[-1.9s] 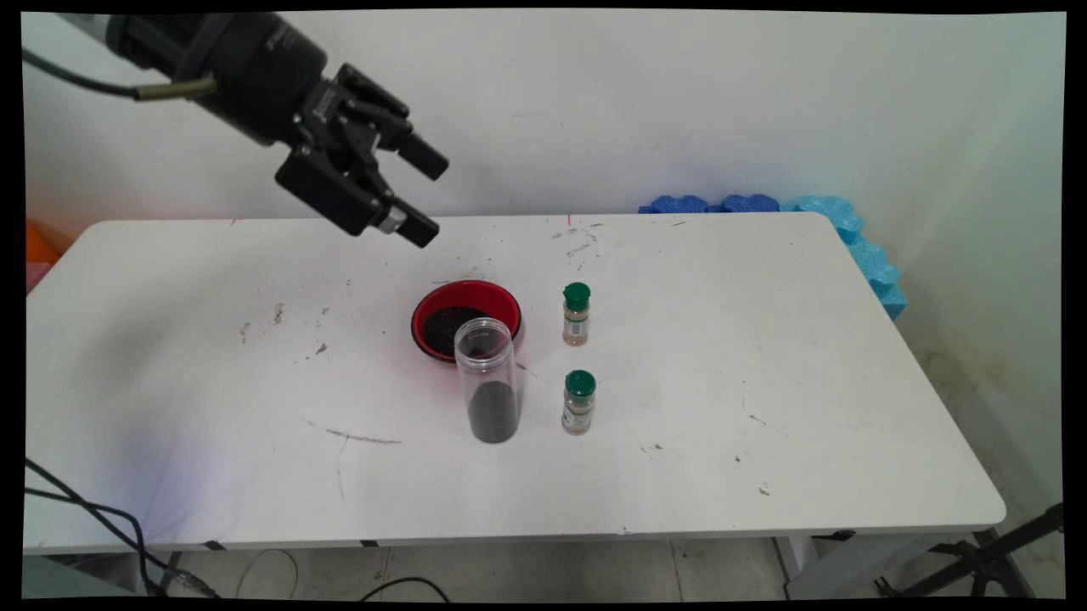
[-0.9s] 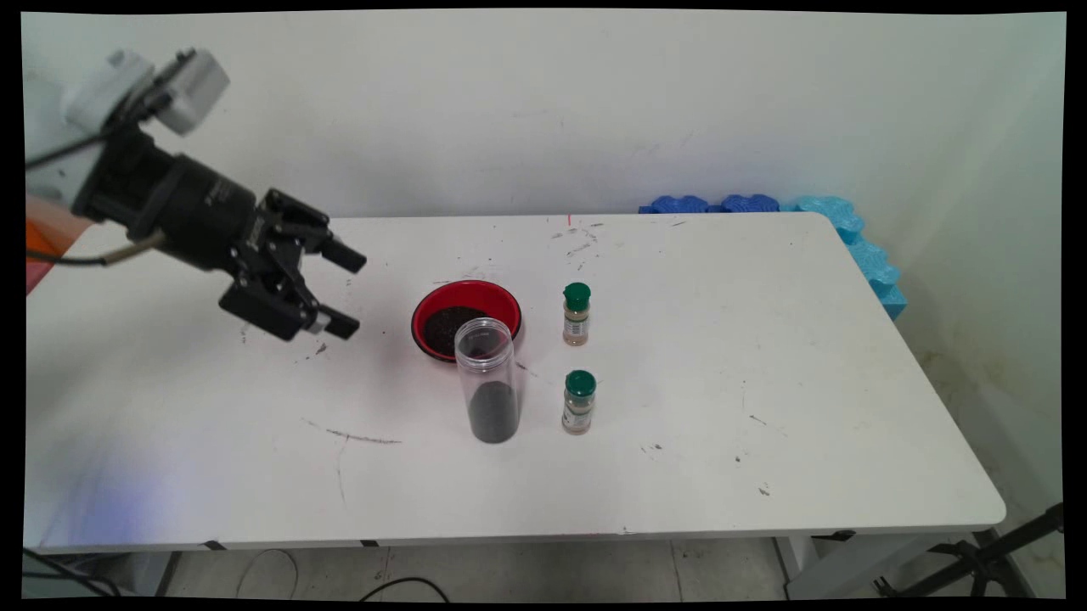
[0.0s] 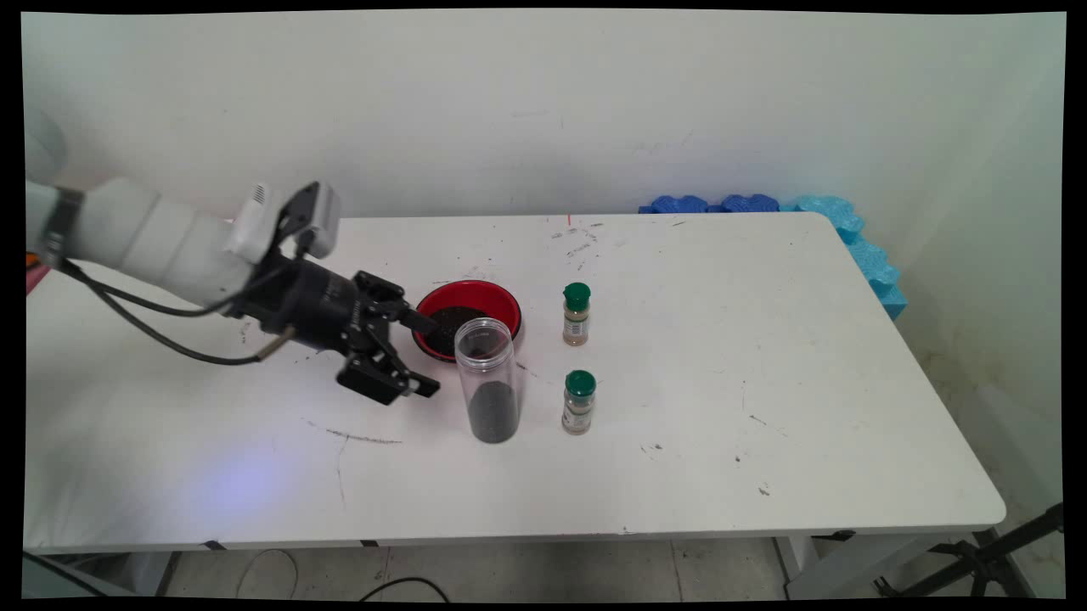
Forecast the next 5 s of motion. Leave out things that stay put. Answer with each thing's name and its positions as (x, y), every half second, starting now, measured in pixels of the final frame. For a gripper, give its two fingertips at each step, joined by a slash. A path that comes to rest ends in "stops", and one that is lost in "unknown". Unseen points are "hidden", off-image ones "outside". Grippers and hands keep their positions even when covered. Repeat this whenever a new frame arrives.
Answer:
clear plastic jar with dark grains: (489, 384) (489, 384) (489, 384) (491, 382) (485, 375) (460, 354) (443, 326) (439, 299) (440, 282) stops
black robot gripper: (435, 390)/(435, 328) (467, 401)/(465, 338) (487, 406)/(485, 344) (498, 403)/(494, 353) (493, 393)/(489, 349) (465, 376)/(464, 330) (448, 348)/(450, 304) (445, 320)/(447, 277) (448, 297)/(448, 261) (452, 290)/(444, 264) (456, 283)/(440, 271)

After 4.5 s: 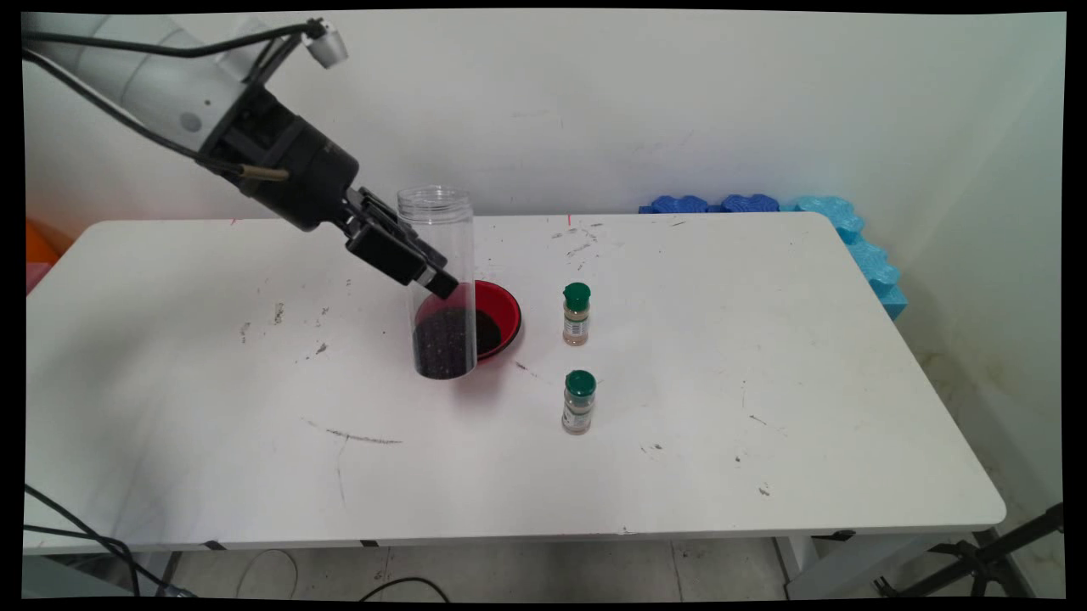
clear plastic jar with dark grains: (440, 283) (441, 287) (435, 294) (435, 296) (443, 302) (451, 305) (470, 295) (483, 285) (496, 274) (506, 265) (512, 255)
black robot gripper: (452, 290)/(443, 265) (457, 282)/(440, 271) (452, 280)/(428, 283) (454, 276)/(423, 291) (464, 273)/(425, 302) (470, 271)/(427, 309) (482, 261)/(442, 307) (490, 252)/(458, 300) (498, 243)/(474, 293) (503, 236)/(486, 286) (506, 228)/(493, 278)

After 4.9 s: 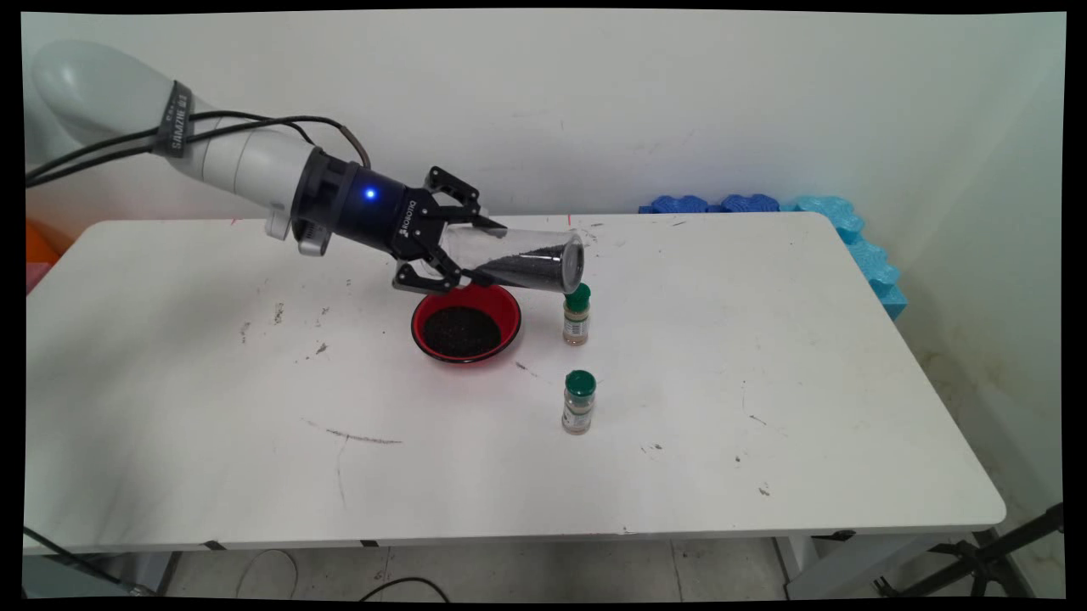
clear plastic jar with dark grains: (511, 258) (513, 245) (515, 236) (515, 233) (524, 221) (526, 212) (522, 205) (520, 202) (523, 198) stops
black robot gripper: (506, 231)/(493, 280) (506, 222)/(496, 271) (506, 216)/(498, 266) (505, 215)/(498, 266) (512, 203)/(508, 254) (514, 197)/(511, 246) (512, 191)/(510, 242) (510, 189)/(508, 239) (511, 184)/(511, 235) stops

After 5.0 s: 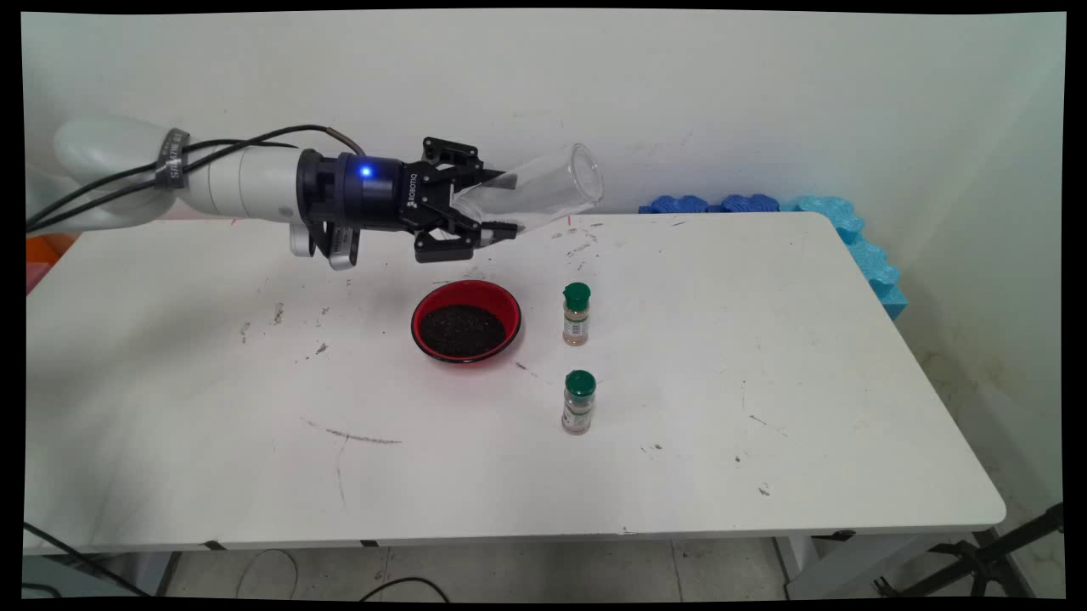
clear plastic jar with dark grains: (530, 194) (527, 194) (523, 197) (521, 202) (516, 207) (510, 208) (504, 209) (499, 207) (493, 205) (481, 213) (472, 224)
black robot gripper: (516, 180)/(516, 231) (515, 180)/(513, 231) (513, 177)/(508, 231) (514, 170)/(504, 232) (513, 168)/(496, 231) (510, 171)/(490, 225) (508, 173)/(484, 219) (508, 179)/(482, 212) (503, 190)/(479, 205) (495, 205)/(475, 204) (485, 224)/(474, 207)

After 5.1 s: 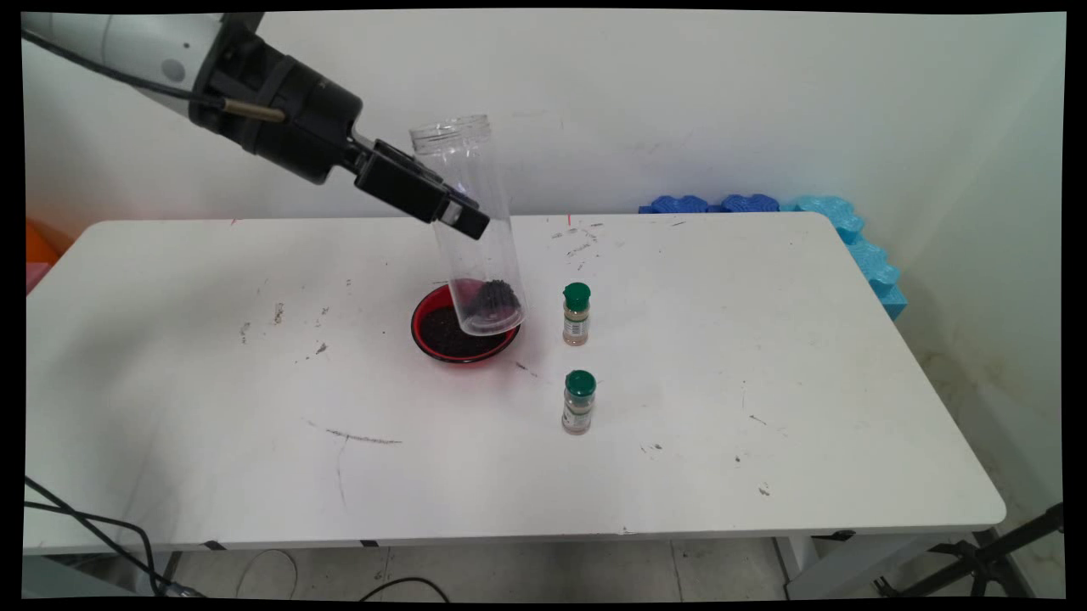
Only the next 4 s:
clear plastic jar with dark grains: (470, 227) (466, 242) (468, 256) (470, 271) (472, 287) (472, 317) (472, 351) (478, 374) (481, 385)
black robot gripper: (482, 229)/(474, 209) (476, 250)/(474, 221) (476, 270)/(476, 235) (476, 289)/(479, 249) (477, 309)/(481, 265) (477, 339)/(480, 295) (476, 373)/(479, 329) (483, 396)/(484, 352) (486, 407)/(486, 363)

